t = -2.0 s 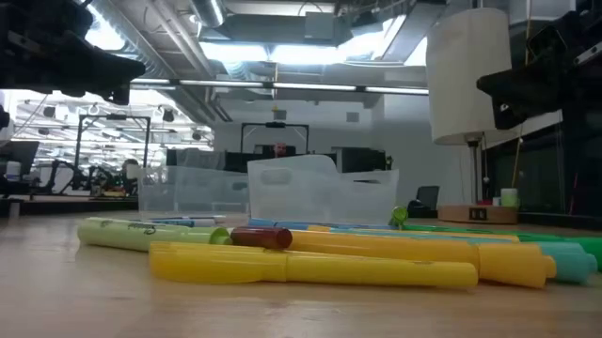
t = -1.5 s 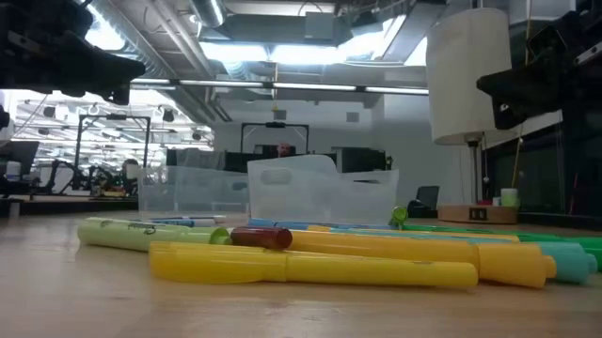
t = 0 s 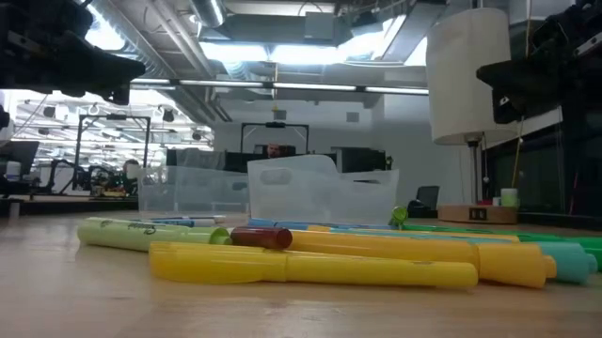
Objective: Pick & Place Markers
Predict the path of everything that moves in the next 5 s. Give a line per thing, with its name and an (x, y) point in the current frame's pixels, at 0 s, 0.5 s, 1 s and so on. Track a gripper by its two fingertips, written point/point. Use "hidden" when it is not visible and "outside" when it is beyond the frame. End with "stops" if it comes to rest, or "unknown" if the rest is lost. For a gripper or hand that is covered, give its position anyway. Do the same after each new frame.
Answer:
robot's right gripper: (479, 77)/(478, 78) (487, 23)/(485, 26) outside outside outside outside outside outside outside outside outside

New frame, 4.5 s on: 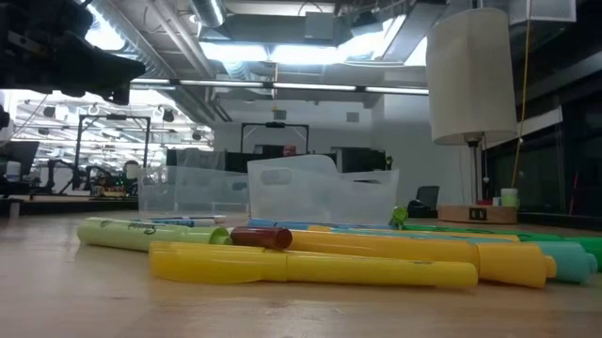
robot's right gripper: outside outside outside outside (403, 10)/(402, 14) (427, 57)/(428, 62) (447, 114)/(448, 117) (475, 169)/(476, 170) (475, 175)/(475, 176) (503, 160)/(502, 162) (490, 174)/(489, 175)

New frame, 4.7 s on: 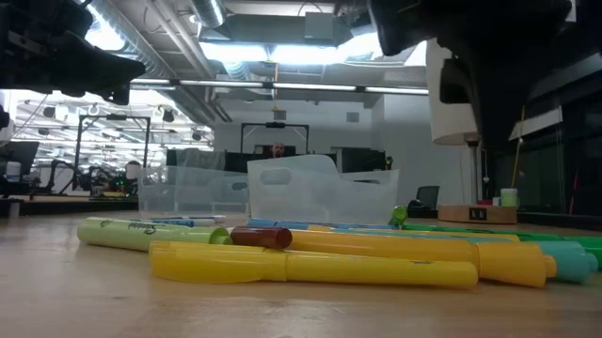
green highlighter: (508, 242) (508, 242) (508, 242) (508, 242) (508, 242) (508, 242) (508, 242) (508, 241) (501, 223) (496, 196) (481, 152)
olive green marker: (398, 218) (398, 218) (398, 218) (398, 218) (398, 218) (398, 218) (398, 218) (398, 218) (389, 218) (382, 219) (381, 219)
robot's right gripper: (482, 152)/(481, 154) (503, 187)/(500, 189) (501, 184)/(493, 192) (488, 206)/(482, 208) (490, 245)/(482, 239) (509, 269)/(498, 258) (500, 265)/(493, 259) (498, 264)/(495, 261) (502, 250)/(498, 249) (477, 211)/(474, 210) (473, 168)/(469, 168)

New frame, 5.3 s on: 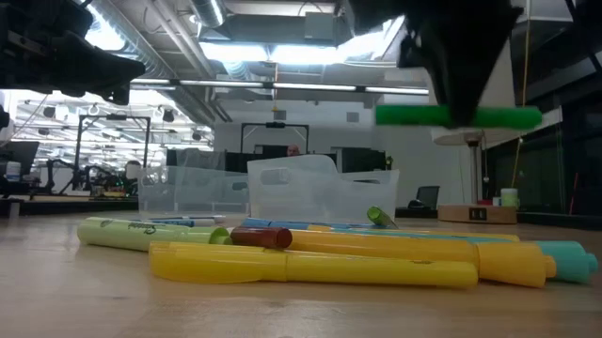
green highlighter: (458, 116) (445, 51) (488, 19) (541, 8) hidden hidden hidden hidden hidden hidden hidden
robot's right gripper: (454, 125)/(449, 127) (439, 58)/(434, 62) (491, 21)/(482, 26) outside outside outside outside outside outside outside outside

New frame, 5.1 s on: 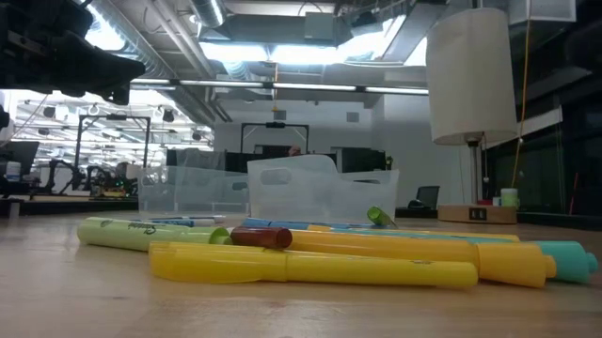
robot's right gripper: outside outside (532, 38)/(496, 61) (463, 92)/(453, 108) (412, 76)/(409, 95) (423, 140)/(418, 148) (434, 184)/(429, 186) (441, 183)/(431, 189) (443, 220)/(430, 216) (445, 251)/(430, 240) (438, 273)/(424, 257)

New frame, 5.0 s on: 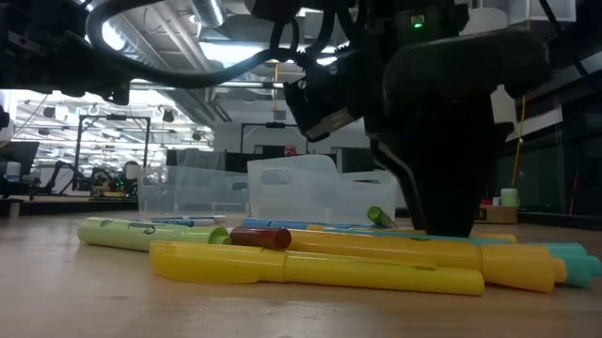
orange Sharpie highlighter: (411, 240) (409, 240) (407, 239) (407, 239) (403, 219) (397, 184) (389, 132) (388, 104) (379, 106) (411, 116) (466, 121)
robot's right gripper: (438, 273)/(424, 257) (436, 273)/(426, 262) (437, 272)/(433, 268) (437, 273)/(432, 269) (422, 257)/(419, 253) (422, 223)/(418, 222) (419, 140)/(416, 144) (418, 115)/(413, 119) (407, 119)/(402, 122) (436, 140)/(431, 142) (514, 119)/(506, 122)

